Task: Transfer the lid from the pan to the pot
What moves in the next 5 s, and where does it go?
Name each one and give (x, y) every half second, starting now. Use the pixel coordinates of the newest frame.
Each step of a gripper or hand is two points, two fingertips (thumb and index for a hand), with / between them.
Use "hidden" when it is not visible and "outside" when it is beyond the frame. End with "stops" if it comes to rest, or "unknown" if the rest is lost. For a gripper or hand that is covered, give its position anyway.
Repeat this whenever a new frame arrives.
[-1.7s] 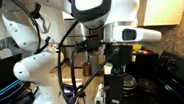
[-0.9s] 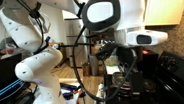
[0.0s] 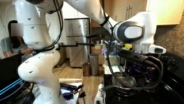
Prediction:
black robot gripper: (129, 81)/(147, 86) (125, 77)/(139, 82) (122, 75)/(134, 79) (120, 73)/(131, 77) (117, 71)/(127, 75) (118, 72)/(127, 75) (119, 73)/(127, 76) (119, 74)/(127, 77) (121, 74)/(127, 76) (123, 75)/(126, 76) (125, 75)/(127, 76)
human hand: (31, 49)/(33, 51) (33, 47)/(35, 49) (29, 48)/(31, 50) (24, 50)/(26, 52) (20, 51)/(22, 53) (21, 51)/(23, 53) (22, 51)/(24, 53) (22, 51)/(25, 53) (21, 52)/(24, 53) (21, 52)/(23, 53) (19, 52)/(22, 53)

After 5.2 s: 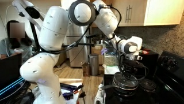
glass lid with black knob: (126, 80) (129, 81) (133, 80) (137, 79) (140, 80) (141, 86) (146, 96) (150, 103) hidden hidden hidden
black robot gripper: (125, 75)/(128, 77) (128, 76)/(131, 77) (132, 76)/(135, 77) (135, 75)/(138, 77) (138, 76)/(142, 78) (140, 82)/(144, 83) (147, 94)/(152, 96) outside outside outside outside
human hand: (18, 52)/(21, 53) (8, 51)/(11, 54) outside outside outside outside outside outside outside outside outside

